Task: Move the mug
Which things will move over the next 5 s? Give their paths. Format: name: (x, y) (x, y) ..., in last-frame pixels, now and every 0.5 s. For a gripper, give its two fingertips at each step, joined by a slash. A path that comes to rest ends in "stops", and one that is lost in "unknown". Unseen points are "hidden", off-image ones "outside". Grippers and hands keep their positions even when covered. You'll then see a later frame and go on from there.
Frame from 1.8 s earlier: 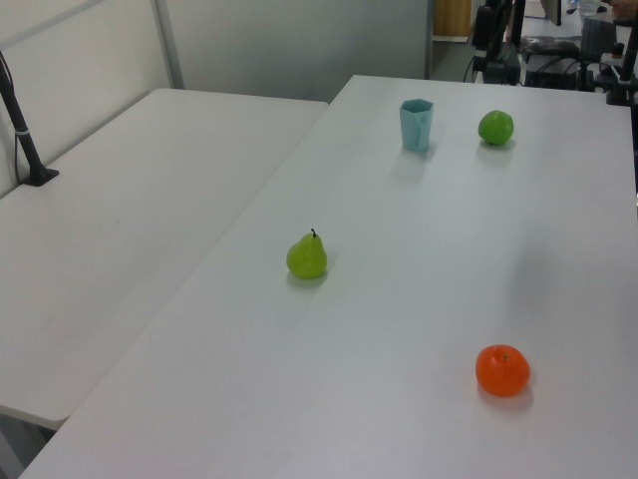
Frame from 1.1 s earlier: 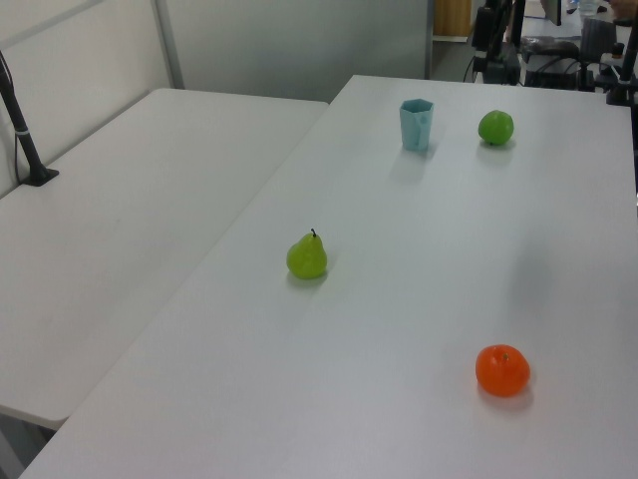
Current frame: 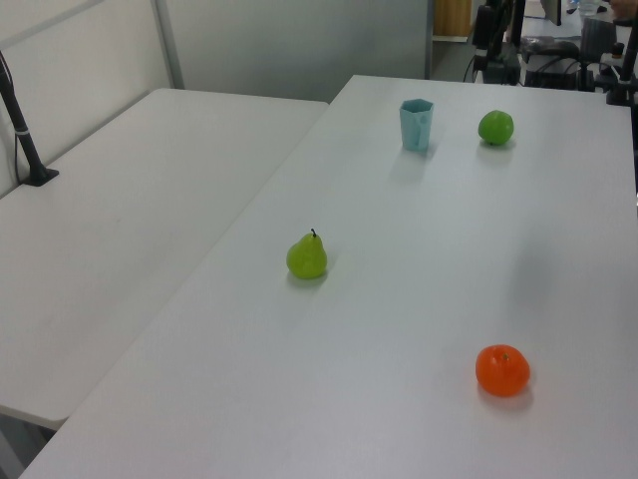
gripper: (492, 54)/(479, 69) (493, 55)/(479, 70) (484, 53)/(467, 64) (464, 60)/(440, 64) (449, 77)/(426, 79) (436, 105)/(415, 106) (436, 123)/(416, 123) (437, 130)/(416, 131) (435, 136)/(415, 137) (431, 137)/(414, 138) (428, 140)/(419, 141)

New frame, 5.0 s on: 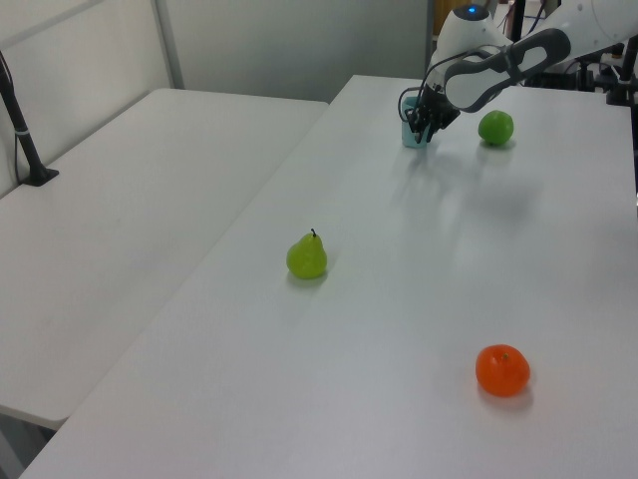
light blue hexagonal mug: (417, 122) (417, 122) (410, 97) (402, 67) (396, 44) (420, 62) (459, 104) (467, 149) (469, 175) (470, 186) (470, 188)
gripper: (428, 140)/(419, 141) (428, 139)/(420, 140) (424, 131)/(416, 132) (412, 87)/(404, 88) (411, 57)/(403, 58) (439, 73)/(434, 76) (494, 113)/(493, 118) (495, 152)/(494, 158) (497, 182)/(497, 187) (497, 192)/(496, 198) (497, 192)/(496, 198)

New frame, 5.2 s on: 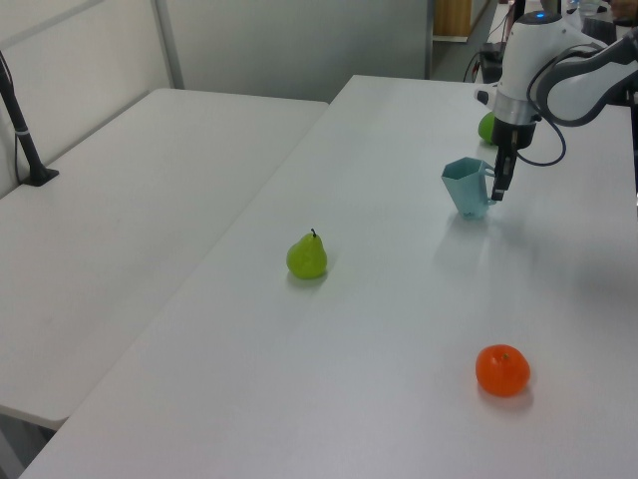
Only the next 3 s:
gripper: (497, 192)/(496, 198) (501, 194)/(500, 205) (506, 186)/(504, 209) (511, 125)/(508, 146) (519, 56)/(505, 72) (498, 48)/(483, 63) (485, 51)/(477, 67)

